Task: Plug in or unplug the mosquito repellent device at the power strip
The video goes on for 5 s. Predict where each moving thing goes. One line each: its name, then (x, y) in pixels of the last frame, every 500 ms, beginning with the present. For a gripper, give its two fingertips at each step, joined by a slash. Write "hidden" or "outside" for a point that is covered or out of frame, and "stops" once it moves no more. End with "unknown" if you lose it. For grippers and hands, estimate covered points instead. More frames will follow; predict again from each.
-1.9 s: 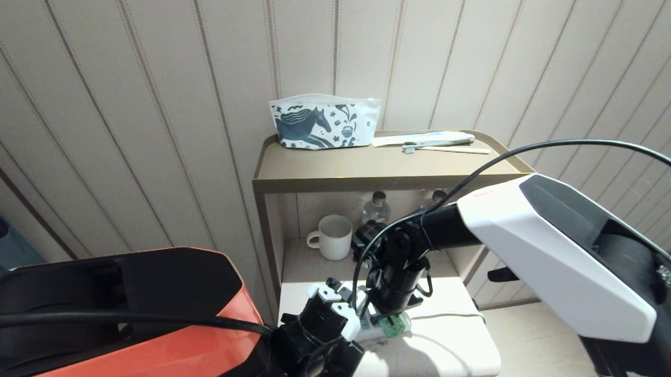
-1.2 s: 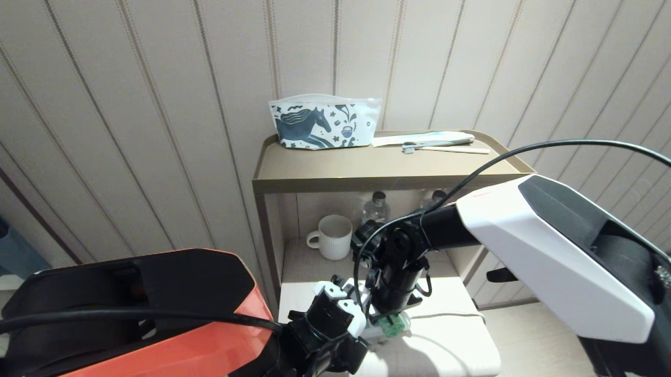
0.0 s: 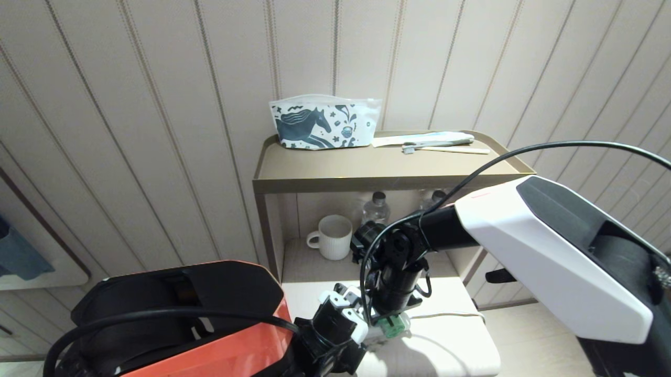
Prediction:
robot's right gripper: (373, 327)/(390, 320) (373, 323)/(390, 317) (375, 322)/(392, 315) (374, 316)/(391, 309) stops

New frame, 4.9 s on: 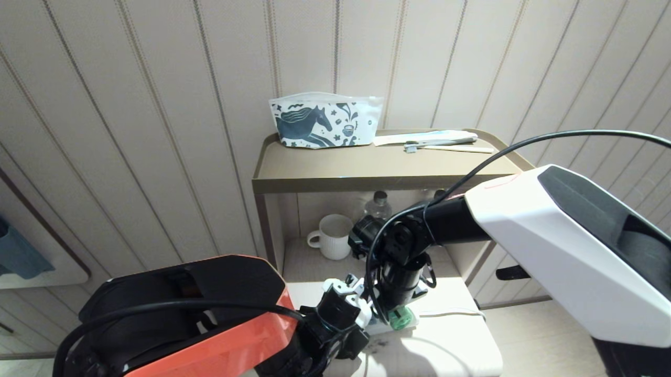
green and white mosquito repellent device: (393, 310) (394, 309) (395, 309) (395, 314) (389, 306) (387, 306) (389, 306) (401, 312) (421, 319) (440, 320) (459, 321)
robot's left gripper: (356, 323)/(356, 323) (357, 321)/(358, 321) (356, 322)/(357, 323) (351, 329)/(352, 330) (356, 347)/(357, 349) (357, 360)/(358, 361) (358, 343)/(358, 344) (309, 355)/(310, 356) (207, 341)/(208, 342) (69, 326)/(71, 326) outside
robot's right gripper: (374, 315)/(391, 306) (373, 314)/(390, 305) (372, 314)/(389, 305) (373, 316)/(390, 307) (373, 315)/(391, 307) (373, 312)/(390, 304) (375, 312)/(392, 304) (385, 319)/(403, 310) (407, 329)/(427, 319) (434, 338)/(454, 326) (449, 337)/(470, 326)

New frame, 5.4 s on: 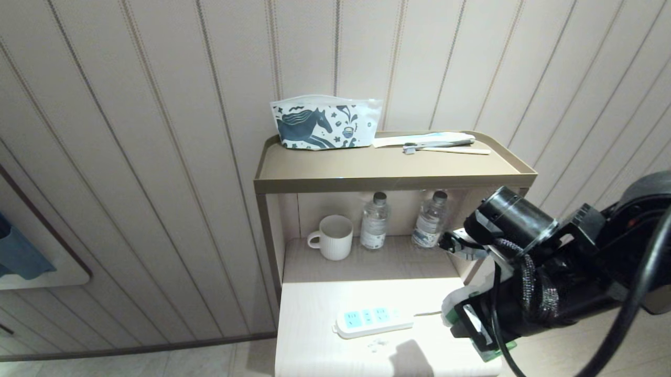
green and white mosquito repellent device: (474, 323) (479, 310) (488, 305) (497, 300) (506, 296) (514, 296) (521, 296) (528, 296) (532, 297) (536, 299) (539, 300)
white power strip with blue sockets: (375, 320) (375, 320) (375, 320) (375, 320) (375, 320) (375, 320) (375, 320) (376, 317) (378, 309) (380, 300) (384, 285)
robot's right gripper: (456, 335)/(478, 324) (462, 324)/(484, 314) (460, 301)/(482, 292) (471, 299)/(494, 290) (488, 307)/(514, 300) (501, 304)/(527, 297) (500, 301)/(526, 295) (502, 301)/(529, 294) (503, 301)/(530, 295) (508, 304)/(535, 298) (512, 307)/(540, 300)

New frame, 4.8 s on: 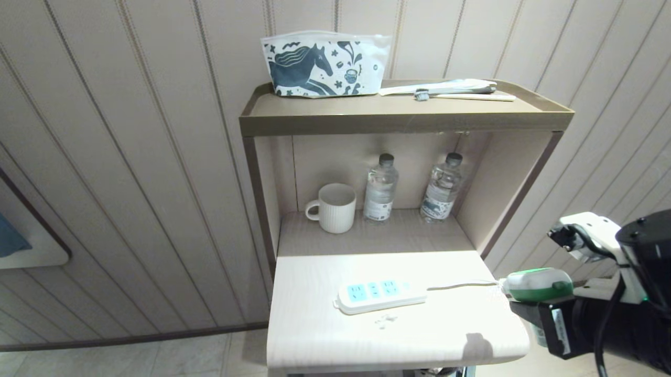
green and white mosquito repellent device: (538, 299) (540, 300) (535, 286) (536, 270) (551, 263) (561, 263) (544, 265) (522, 251) (490, 239) (452, 230) (415, 222)
white power strip with blue sockets: (382, 294) (388, 271) (390, 264) stops
robot's right gripper: (511, 306)/(539, 299) (512, 307)/(540, 301) (512, 298)/(539, 292) (502, 265)/(529, 263) (514, 259)/(541, 258) (532, 255)/(560, 257) (516, 262)/(543, 262) (497, 248)/(523, 247) (463, 225)/(488, 220) (448, 193)/(475, 191) (393, 213)/(418, 210)

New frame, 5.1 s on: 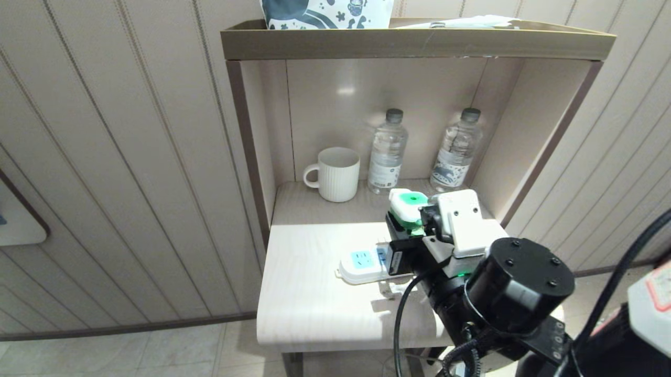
green and white mosquito repellent device: (410, 221) (394, 224) (390, 227) (387, 224) (386, 223) (387, 221) (366, 221) (350, 222) stops
robot's right gripper: (389, 215)/(414, 211) (375, 220)/(399, 215) (371, 226)/(395, 221) (370, 225)/(394, 220) (369, 227)/(392, 222) (369, 227)/(396, 221) (359, 229)/(405, 220) (364, 217)/(419, 206) (420, 182)/(494, 168) (546, 213)/(581, 204) outside

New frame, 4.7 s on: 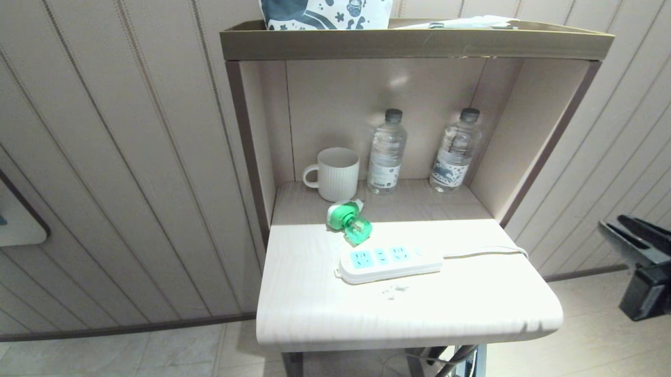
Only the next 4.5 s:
green and white mosquito repellent device: (350, 222) (350, 222) (350, 222) (350, 222) (350, 222) (350, 222) (350, 222) (356, 222) (375, 223) (399, 225)
white power strip with blue sockets: (390, 262) (390, 262) (390, 262) (390, 262) (390, 262) (390, 262) (390, 262) (396, 262) (417, 265) (442, 270)
robot's right gripper: (597, 224)/(619, 218) outside outside outside outside stops

